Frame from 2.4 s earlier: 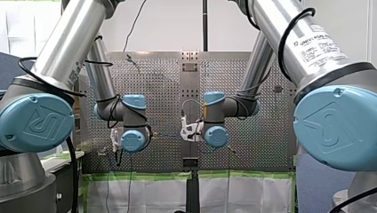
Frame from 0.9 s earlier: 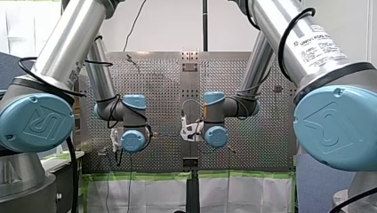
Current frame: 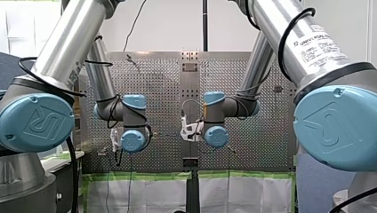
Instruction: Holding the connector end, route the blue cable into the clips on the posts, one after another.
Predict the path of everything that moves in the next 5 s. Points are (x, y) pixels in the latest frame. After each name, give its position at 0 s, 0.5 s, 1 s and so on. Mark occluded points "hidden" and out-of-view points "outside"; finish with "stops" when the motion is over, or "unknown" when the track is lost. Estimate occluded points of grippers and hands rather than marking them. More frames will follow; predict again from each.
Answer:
blue cable: (131, 167) (131, 168) (130, 168) (130, 167) (131, 163) (126, 156) (123, 147) (119, 140) (117, 136) (114, 133) (113, 131)
robot's left gripper: (148, 130) (148, 130) (149, 129) (147, 132) (149, 127) (143, 113) (139, 94) (135, 80) (127, 78) (124, 66) (122, 58)
robot's right gripper: (201, 126) (204, 143) (204, 145) (204, 145) (203, 136) (194, 112) (182, 87) (175, 80) (172, 72) (170, 67) (165, 57)

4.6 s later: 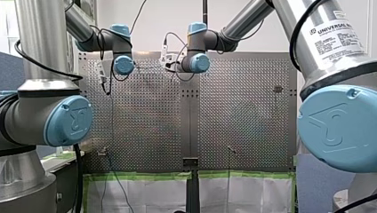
blue cable: (113, 132) (113, 130) (112, 128) (111, 127) (109, 127) (108, 128) (106, 128) (105, 129) (106, 129) (107, 129) (112, 129)
robot's left gripper: (124, 63) (122, 57) (122, 55) (120, 54) (119, 57) (118, 55) (118, 58) (118, 63) (119, 63) (118, 64) (117, 65)
robot's right gripper: (169, 65) (165, 55) (162, 53) (161, 52) (162, 51) (161, 56) (165, 55) (170, 56) (174, 57) stops

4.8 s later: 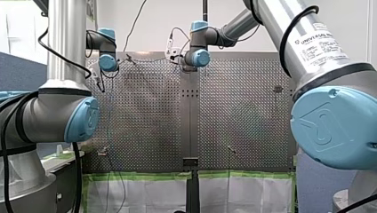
blue cable: (109, 129) (117, 129) (120, 129) (121, 129) stops
robot's left gripper: (116, 64) (121, 67) (121, 69) (122, 66) (123, 63) (123, 58) (126, 55) (126, 58) (126, 57) (127, 55) (131, 54)

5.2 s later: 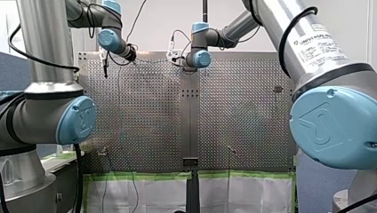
blue cable: (121, 126) (122, 125) (122, 126) (121, 127) (122, 127) (122, 127) (122, 127) (122, 127) (116, 122) (111, 116) (113, 113)
robot's left gripper: (135, 54) (142, 54) (145, 56) (148, 60) (144, 60) (144, 60) (144, 59) (145, 60) (149, 69) (157, 81) (160, 93)
robot's right gripper: (176, 60) (176, 60) (176, 59) (175, 58) (176, 58) (175, 58) (175, 58) (175, 59) (183, 72) (185, 89) (189, 100)

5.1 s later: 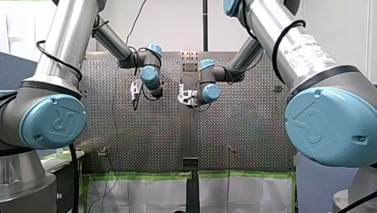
blue cable: (114, 112) (112, 109) (114, 106) (117, 105) (118, 104) (120, 105) (122, 104) (123, 102) (125, 102) (127, 101) (131, 101)
robot's left gripper: (160, 93) (166, 105) (169, 113) (173, 124) (174, 129) (176, 134) (179, 144) (186, 141) (190, 146) (195, 150) (205, 145)
robot's right gripper: (190, 103) (196, 112) (200, 123) (201, 128) (203, 141) (205, 155) (206, 155) (212, 150) (222, 154) (231, 149) (234, 148)

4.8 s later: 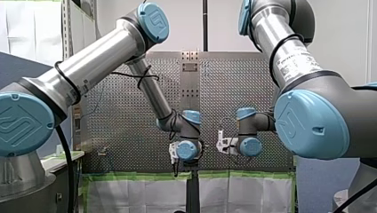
blue cable: (130, 101) (132, 102) (135, 104) (138, 104) (137, 106) (139, 105) (142, 104) stops
robot's left gripper: (202, 146) (210, 148) (218, 157) (220, 150) (217, 162) (221, 161) (224, 157) stops
robot's right gripper: (234, 146) (237, 151) (247, 153) (250, 156) (244, 156) (246, 156) (257, 156) (258, 152) (260, 150) (261, 158) (262, 154)

